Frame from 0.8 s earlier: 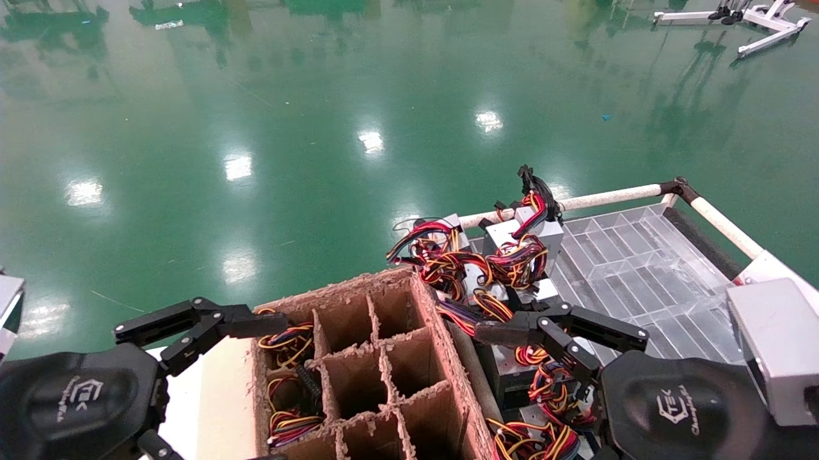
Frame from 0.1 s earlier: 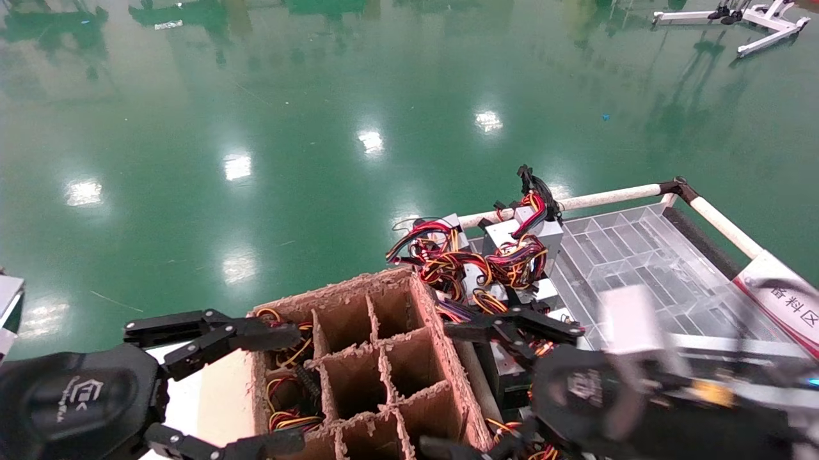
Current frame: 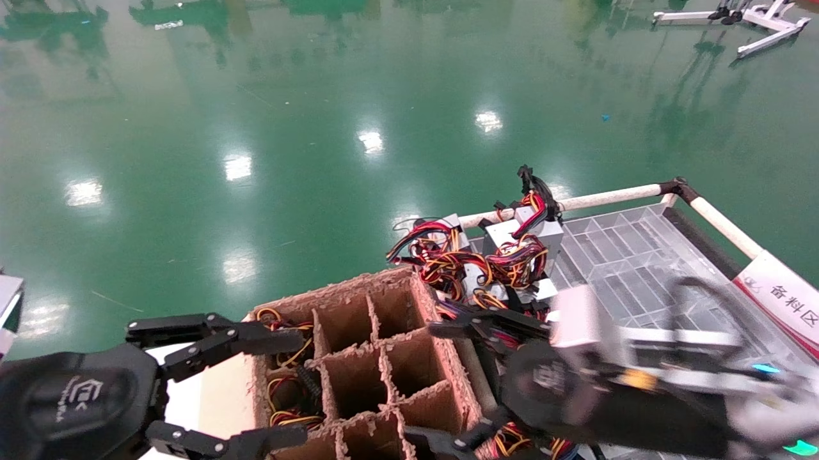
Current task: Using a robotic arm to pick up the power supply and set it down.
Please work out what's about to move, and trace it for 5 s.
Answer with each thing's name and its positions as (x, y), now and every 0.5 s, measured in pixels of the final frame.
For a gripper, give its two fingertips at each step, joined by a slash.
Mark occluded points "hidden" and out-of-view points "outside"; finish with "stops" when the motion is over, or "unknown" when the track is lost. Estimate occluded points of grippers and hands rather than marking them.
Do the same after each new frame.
grey power supply with coloured wires: (289, 348) (289, 348) (289, 348) (289, 348) (289, 348) (289, 346) (289, 344) (308, 258) (443, 147) (551, 152) (594, 230)
robot's left gripper: (299, 430)/(298, 333) (309, 398)/(308, 356) (311, 381)/(310, 371) (311, 381)/(310, 371) (308, 402)/(307, 353) (296, 437)/(295, 330) (285, 455)/(286, 320) stops
robot's right gripper: (423, 420)/(437, 343) (359, 369)/(373, 308) (310, 370)/(319, 309) (292, 368)/(299, 310) (285, 362)/(291, 322) (285, 353)/(288, 337) (281, 331)/(282, 327) (298, 213)/(300, 210) (446, 34)/(448, 29) (597, 71)/(599, 67) (608, 165)/(610, 162)

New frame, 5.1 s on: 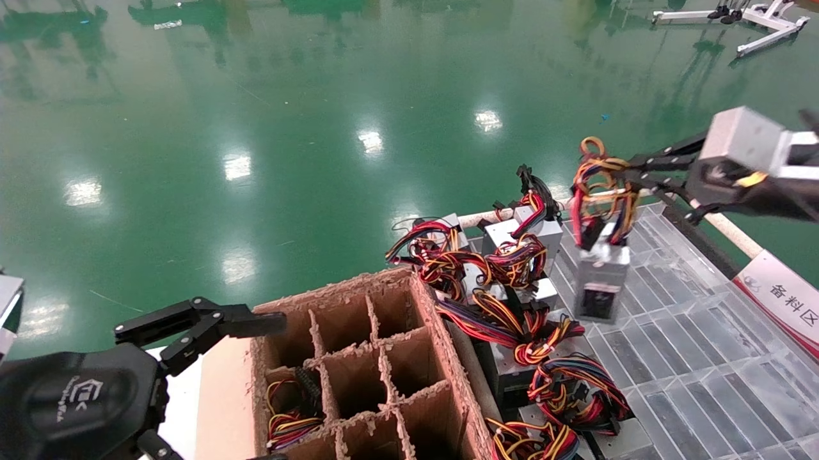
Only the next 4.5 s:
grey power supply with coloured wires: (603, 245) (588, 247) (573, 248) (576, 256) (578, 262) (569, 270) stops
robot's right gripper: (600, 173)/(601, 170) (570, 190)/(571, 187) (587, 194)/(589, 192) (593, 208)/(595, 206) (595, 220)/(597, 217) (586, 218)/(595, 209) (555, 219)/(576, 200) (519, 244)/(543, 214) (498, 283)/(517, 237) (487, 353)/(499, 281)

